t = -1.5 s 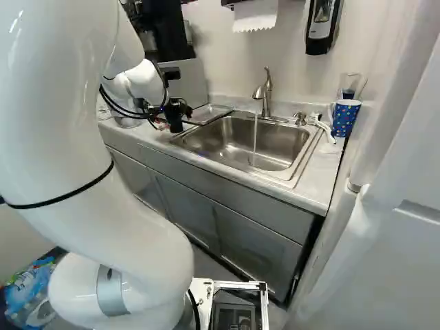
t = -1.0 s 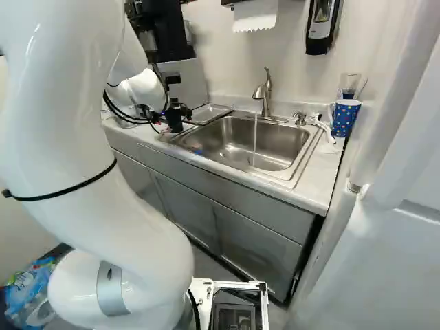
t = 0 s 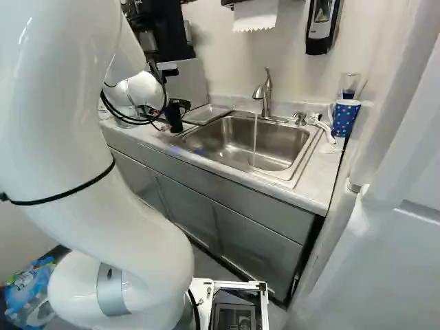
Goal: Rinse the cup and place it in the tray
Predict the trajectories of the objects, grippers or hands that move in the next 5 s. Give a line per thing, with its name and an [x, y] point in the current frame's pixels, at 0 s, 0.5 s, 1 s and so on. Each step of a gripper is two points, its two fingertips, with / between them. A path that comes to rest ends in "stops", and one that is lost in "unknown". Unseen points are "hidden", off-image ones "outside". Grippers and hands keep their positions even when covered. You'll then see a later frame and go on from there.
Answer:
black cup: [175, 119] [175, 119] [175, 119] [175, 119] [175, 119] [174, 119] [173, 118] [173, 116] [175, 111] [179, 107] [181, 101]
robot gripper: [188, 108]/[164, 105] [187, 109]/[164, 107] [187, 110]/[163, 108] [188, 112]/[163, 111] [187, 112]/[163, 111] [185, 111]/[164, 111] [181, 111]/[165, 111] [181, 107]/[166, 108] [183, 102]/[167, 103] [186, 98]/[170, 99] [189, 91]/[173, 93]

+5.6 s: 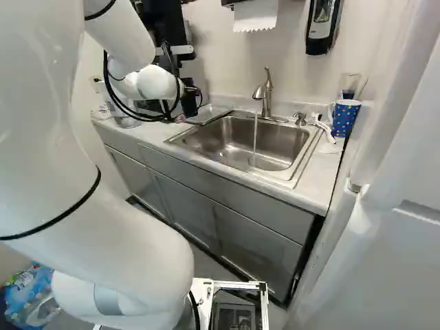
black cup: [188, 102] [197, 102] [205, 101] [213, 104] [222, 110] [230, 115] [239, 121] [247, 126] [252, 131] stops
robot gripper: [197, 92]/[179, 93] [205, 92]/[188, 93] [214, 93]/[196, 93] [222, 97]/[204, 97] [231, 103]/[213, 103] [240, 109]/[221, 109] [249, 115]/[230, 114] [257, 122]/[238, 120] [261, 128]/[243, 126] stops

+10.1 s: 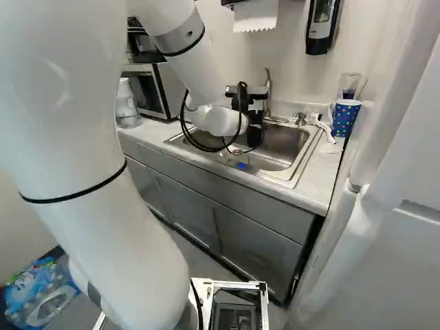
black cup: [254, 129] [254, 129] [254, 129] [253, 129] [246, 129] [236, 126] [226, 122] [222, 116] [218, 112] [212, 105] [208, 100]
robot gripper: [264, 126]/[245, 124] [264, 126]/[245, 124] [264, 126]/[245, 124] [262, 126]/[244, 124] [256, 126]/[237, 124] [245, 123]/[226, 122] [236, 119]/[216, 118] [232, 112]/[212, 112] [228, 108]/[208, 108] [222, 100]/[202, 101] [219, 94]/[198, 95]

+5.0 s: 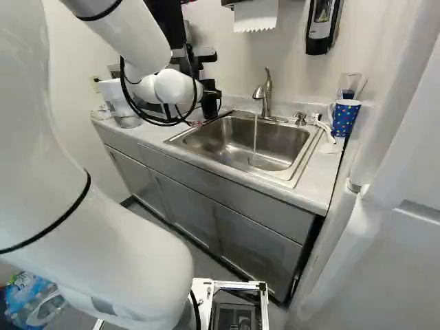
robot gripper: [219, 94]/[198, 95] [218, 94]/[197, 94] [217, 98]/[198, 91] [215, 100]/[199, 90] [214, 103]/[201, 89] [211, 105]/[202, 87] [209, 106]/[204, 86] [206, 107]/[208, 86] [204, 106]/[212, 86] [203, 105]/[214, 88] [201, 104]/[215, 89]

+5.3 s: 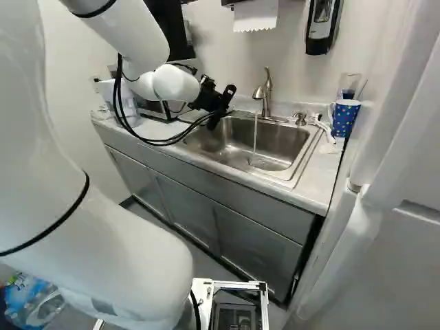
robot gripper: [201, 104]/[216, 89] [203, 106]/[213, 87] [205, 106]/[210, 86] [208, 106]/[206, 86] [211, 105]/[203, 87] [213, 104]/[200, 88] [216, 102]/[199, 89] [217, 98]/[198, 91] [218, 96]/[197, 93] [218, 94]/[198, 94] [218, 92]/[198, 95]

